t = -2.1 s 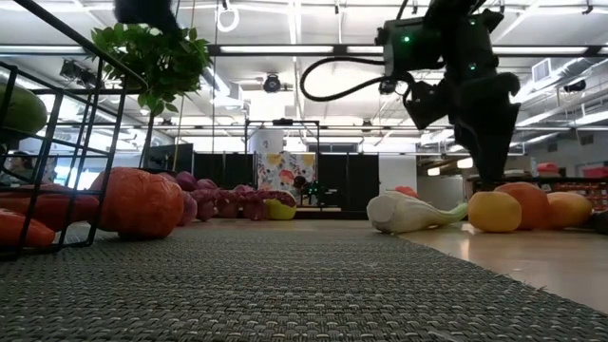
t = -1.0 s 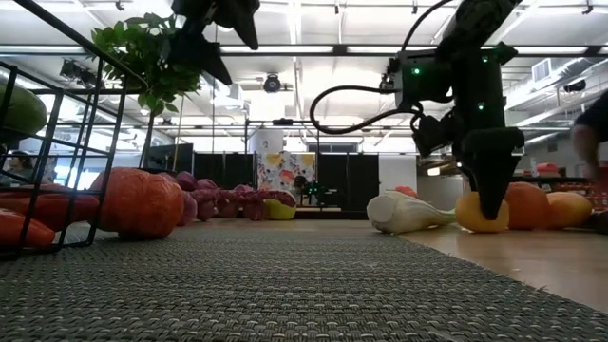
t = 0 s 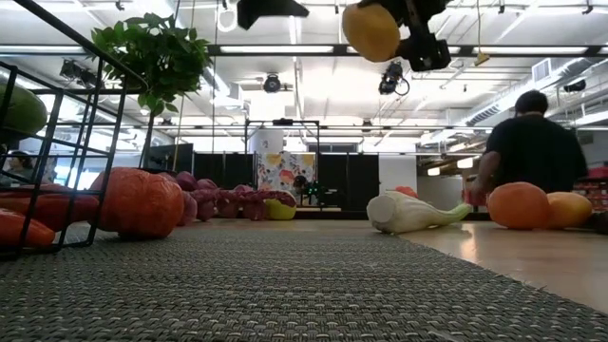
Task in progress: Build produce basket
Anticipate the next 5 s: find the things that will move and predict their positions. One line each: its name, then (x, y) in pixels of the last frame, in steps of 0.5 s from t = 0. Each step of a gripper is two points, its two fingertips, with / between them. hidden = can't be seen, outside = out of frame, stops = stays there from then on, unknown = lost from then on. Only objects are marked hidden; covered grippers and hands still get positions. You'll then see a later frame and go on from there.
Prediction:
yellow mango: (371, 31) (346, 6) hidden (303, 0) hidden hidden (30, 123) (38, 138) stops
green cucumber: (13, 112) (13, 112) (13, 112) (13, 112) (13, 112) (17, 128) (24, 155) (24, 164) stops
robot's left gripper: (311, 10)/outside outside outside outside outside outside outside (118, 8)/outside (164, 37)/outside (182, 74)/(219, 40) (142, 136)/(181, 120)
robot's right gripper: (363, 7)/(382, 56) outside/(343, 9) outside/(326, 2) outside/(325, 4) outside/(338, 11) outside/(349, 29) outside/(377, 22) outside/(470, 12) outside outside outside

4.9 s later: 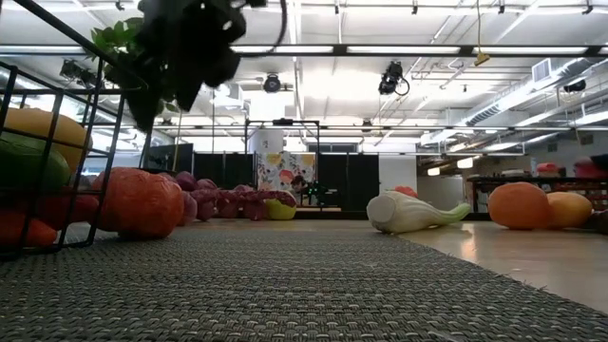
orange pumpkin: (136, 203) (136, 203) (136, 203) (133, 205) (168, 145) (213, 70) (202, 2) hidden (10, 21) (3, 86) (2, 99)
robot's left gripper: (150, 126)/(189, 106) (160, 148)/(199, 127) (135, 166)/(174, 153) (115, 190)/(153, 184) (145, 188)/(179, 181) (230, 113)/(261, 87) (194, 4)/outside outside outside (8, 16)/outside outside

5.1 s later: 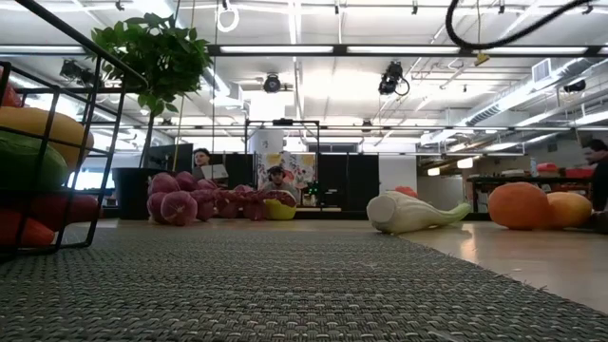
robot's right gripper: outside outside outside (605, 74)/outside outside outside outside outside outside outside outside

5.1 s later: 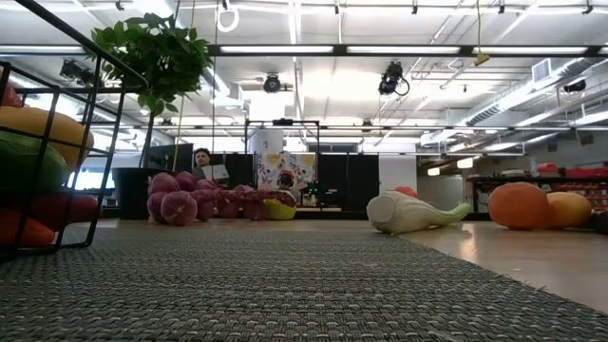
robot's left gripper: outside outside outside outside outside outside outside outside (174, 89)/(185, 64) (220, 135)/(247, 127) (224, 172)/(243, 171)
robot's right gripper: outside outside outside outside outside outside outside outside outside/(348, 56) (326, 8)/(343, 63) (326, 11)/(345, 65)

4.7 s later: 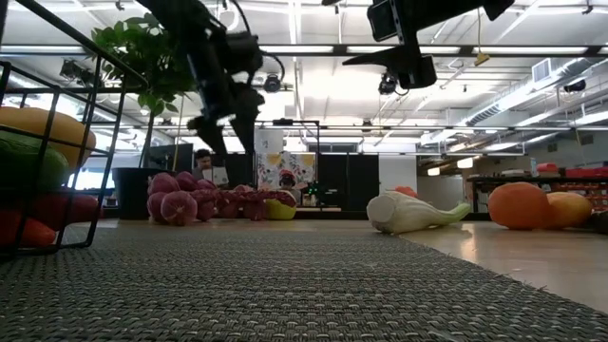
string of purple onions: (211, 199) (210, 199) (209, 199) (209, 199) (209, 199) (209, 199) (209, 199) (209, 199) (200, 199) (192, 194) (225, 166)
green cucumber: (22, 162) (27, 163) (32, 164) stops
robot's left gripper: (227, 154)/(253, 148) (222, 181)/(237, 182) (224, 181)/(238, 190) (232, 171)/(248, 180) (218, 173)/(230, 187) (215, 173)/(223, 187) (266, 175)/(274, 184) (278, 182)/(276, 191) (282, 186)/(279, 189) (286, 171)/(286, 172) (290, 94)/(290, 94)
robot's right gripper: (327, 8)/(344, 64) (326, 20)/(345, 72) (327, 19)/(346, 71) (327, 18)/(346, 70) (328, 16)/(346, 69) (328, 16)/(346, 69) (329, 12)/(348, 67) outside/(353, 56) outside/(352, 56) outside/(353, 55) outside/(372, 56)

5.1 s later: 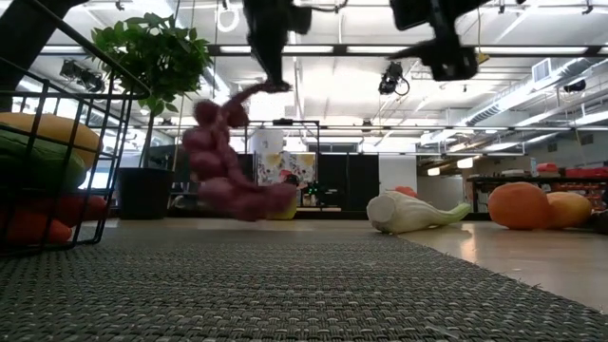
string of purple onions: (234, 160) (240, 66) (216, 9) hidden hidden hidden hidden hidden hidden hidden hidden
robot's left gripper: (280, 83)/(280, 83) (268, 3)/(268, 2) outside outside outside outside outside (167, 20)/outside (227, 76)/(246, 64) (239, 146)/(257, 141) (278, 140)/(298, 130)
robot's right gripper: outside/(387, 59) (448, 5)/(459, 62) outside/(493, 57) outside/(523, 45) outside/(535, 36) outside/(533, 36) outside/(529, 36) (555, 70)/(556, 111) (486, 132)/(527, 154) (406, 127)/(448, 155) (395, 96)/(430, 128)

